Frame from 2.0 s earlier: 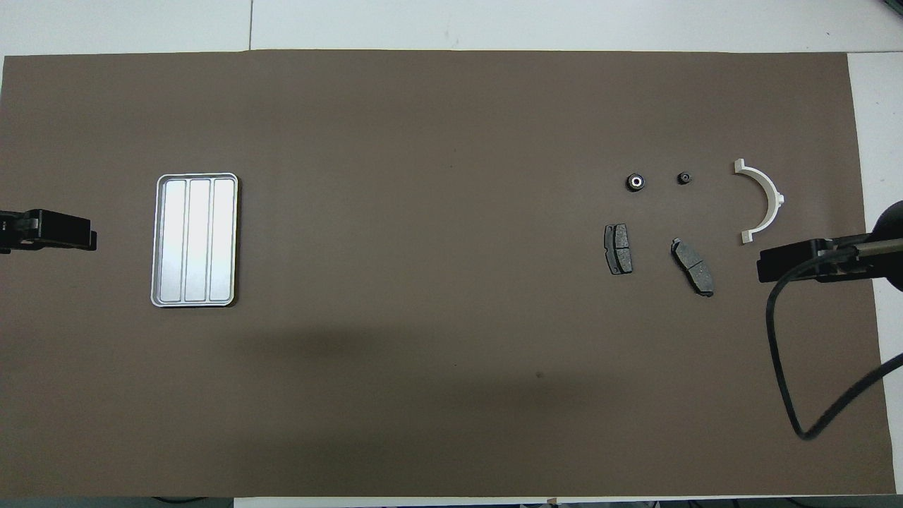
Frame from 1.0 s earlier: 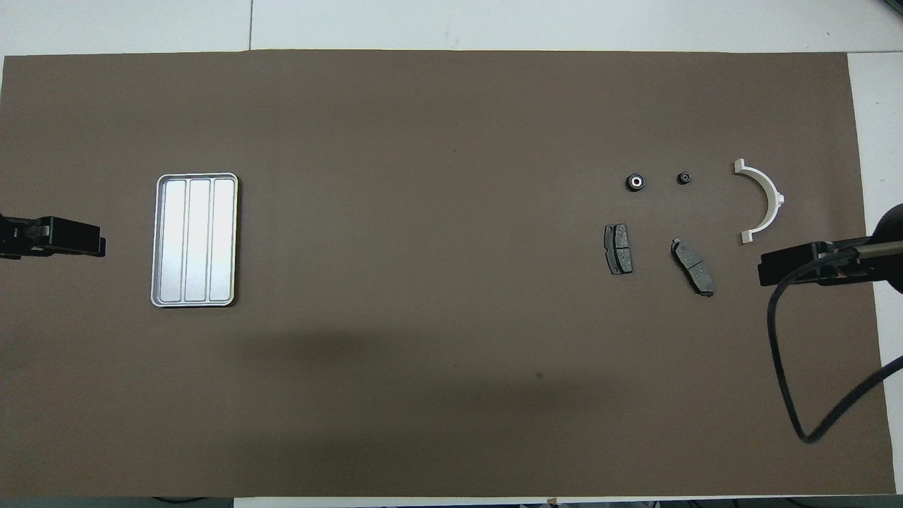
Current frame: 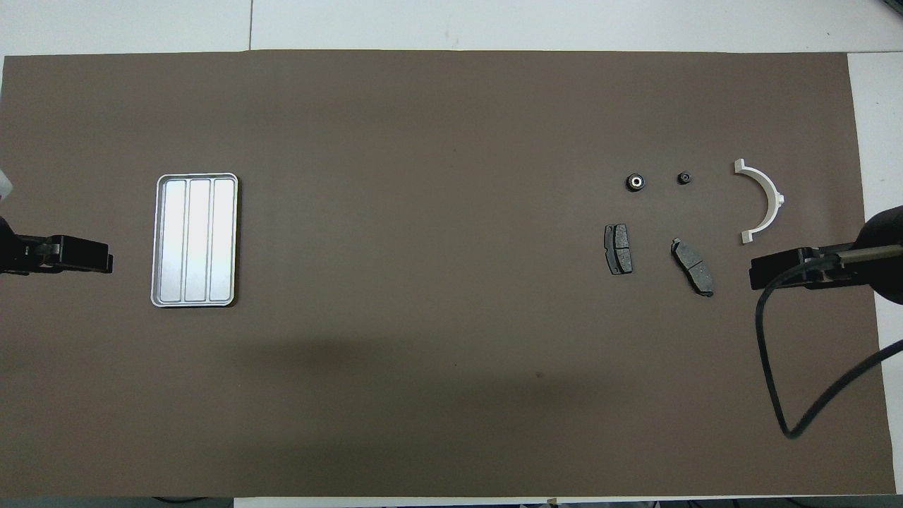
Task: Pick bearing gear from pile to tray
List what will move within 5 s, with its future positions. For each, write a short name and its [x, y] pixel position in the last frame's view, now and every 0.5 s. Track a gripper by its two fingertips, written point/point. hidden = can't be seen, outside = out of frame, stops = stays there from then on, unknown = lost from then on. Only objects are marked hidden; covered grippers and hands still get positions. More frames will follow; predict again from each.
robot's left gripper: [102, 262]/[23, 265] [104, 257]/[26, 260] [118, 254]/[43, 257] [120, 256]/[46, 258] [128, 257]/[55, 260] [131, 257]/[60, 260] stops
robot's right gripper: [844, 274]/[757, 279] [773, 247]/[701, 251] [701, 214]/[645, 213] [671, 204]/[620, 197] [666, 199]/[617, 191] [668, 194]/[619, 186] [665, 190]/[618, 180] [658, 187]/[621, 179] [650, 184]/[632, 179] [654, 185]/[636, 181] [669, 173]/[647, 171]

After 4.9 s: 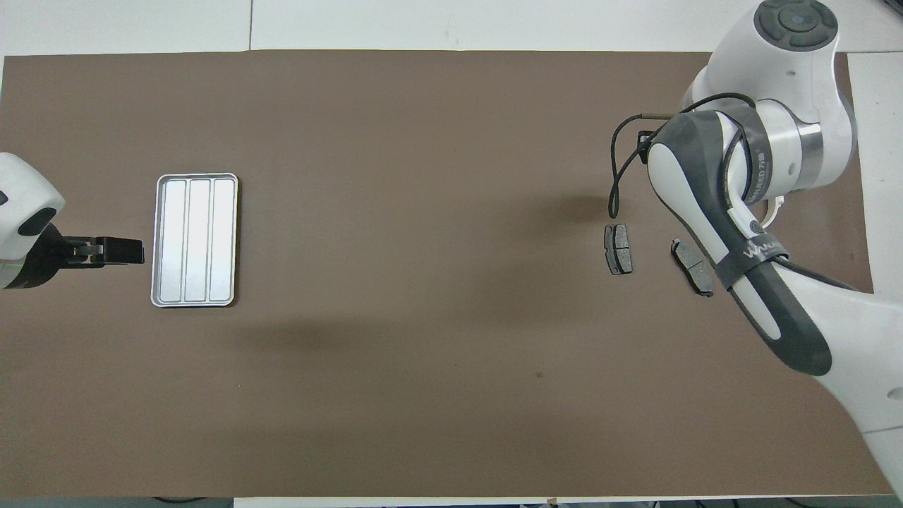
robot's left gripper: [135, 253]/[64, 257] [135, 251]/[64, 255] [130, 248]/[59, 253] [138, 248]/[70, 254] [140, 248]/[72, 253] [142, 245]/[74, 252] [287, 224]/[225, 238] [385, 221]/[333, 236] [413, 225]/[365, 242] [425, 236]/[379, 252] [430, 250]/[384, 265]
robot's right gripper: [676, 171]/[655, 169] [566, 202]/[544, 194] [437, 256]/[419, 244] [422, 269]/[407, 258] [424, 267]/[409, 257] [478, 245]/[439, 212] [642, 177]/[587, 155] [716, 175]/[664, 157] [715, 191]/[667, 175] stops

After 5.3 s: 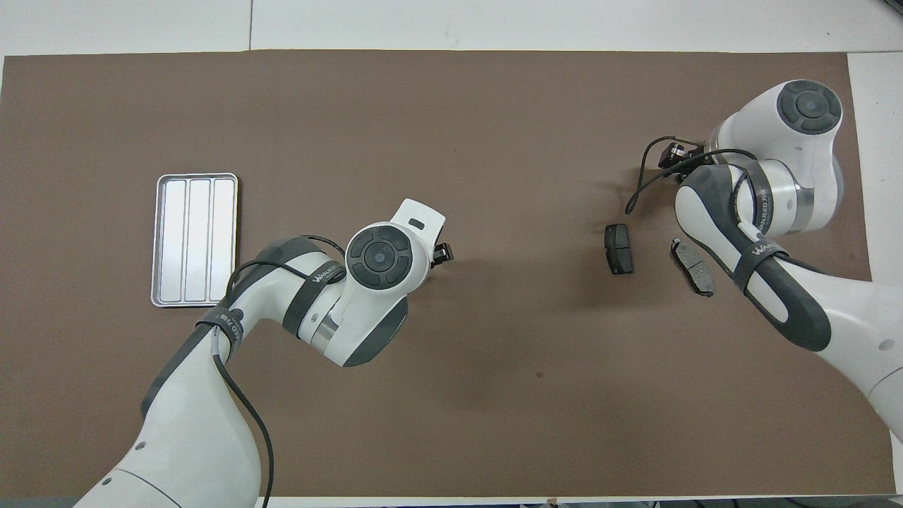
larger black bearing gear: hidden hidden hidden hidden hidden [242, 216] [136, 239] [153, 260] [169, 277] [178, 279] [187, 277]
robot's left gripper: [433, 256]/[387, 272] [428, 254]/[386, 268] [427, 253]/[385, 267] [420, 255]/[393, 264] [400, 245]/[383, 251] [244, 207]/[222, 210] [153, 234]/[132, 234] [166, 261]/[146, 261] [176, 271]/[157, 271] [186, 272]/[167, 272] [193, 269]/[174, 269]
robot's right gripper: [707, 184]/[669, 172] [701, 180]/[672, 171] [691, 176]/[675, 171] [689, 175]/[677, 172] [706, 178]/[693, 175] [683, 175]/[667, 172] [535, 210]/[521, 202] [446, 252]/[435, 245] [432, 253]/[422, 246] [436, 251]/[425, 243] [460, 241]/[423, 209]

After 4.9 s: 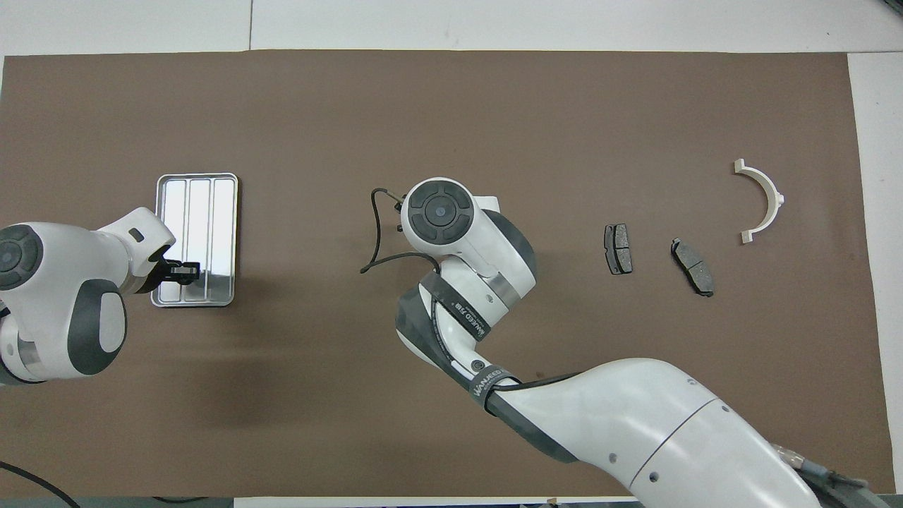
smaller black bearing gear: hidden [427, 250] [427, 250] [427, 250] [427, 250] hidden hidden hidden hidden hidden [172, 193]
robot's left gripper: [192, 270]/[173, 269] [204, 267]/[182, 267] [218, 239]/[176, 240] [345, 233]/[304, 239] [399, 228]/[359, 238] [427, 238]/[388, 249] [429, 243]/[395, 252] [438, 251]/[404, 260] [427, 250]/[416, 253] [391, 211]/[380, 214] [197, 188]/[183, 189]
robot's right gripper: [453, 248]/[418, 220] [543, 191]/[497, 161] [654, 165]/[596, 151] [673, 161]/[616, 149] [682, 159]/[624, 147] [738, 144]/[674, 152] [780, 192]/[709, 198] [819, 236]/[740, 244] [833, 246]/[754, 252] [839, 235]/[759, 241] [841, 227]/[760, 233]

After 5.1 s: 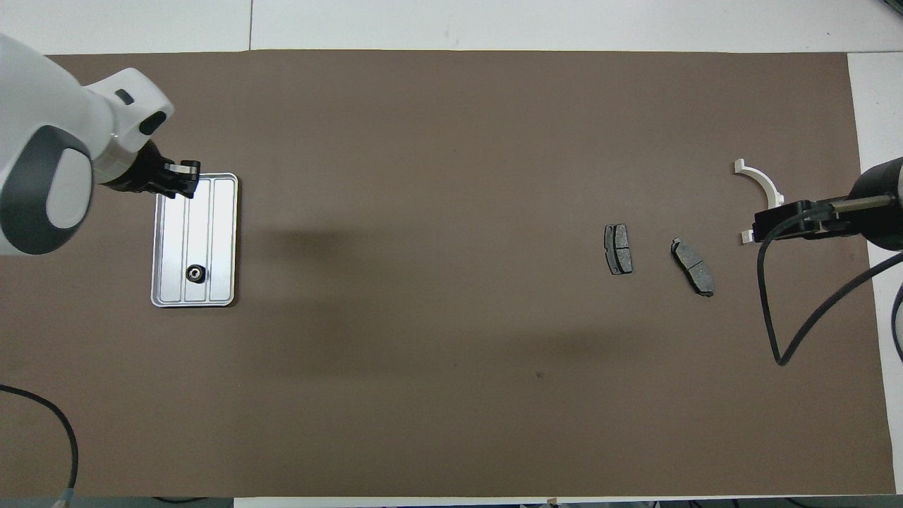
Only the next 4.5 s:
smaller black bearing gear: [172, 193] [161, 217] [187, 234] [197, 234] [201, 230] stops
robot's left gripper: [177, 191]/[163, 191] [178, 218]/[166, 217] [192, 230]/[180, 230] [199, 232]/[187, 231] [208, 232]/[182, 231] [197, 208]/[155, 206] [74, 147]/outside [36, 168]/outside [51, 206]/outside [74, 225]/outside

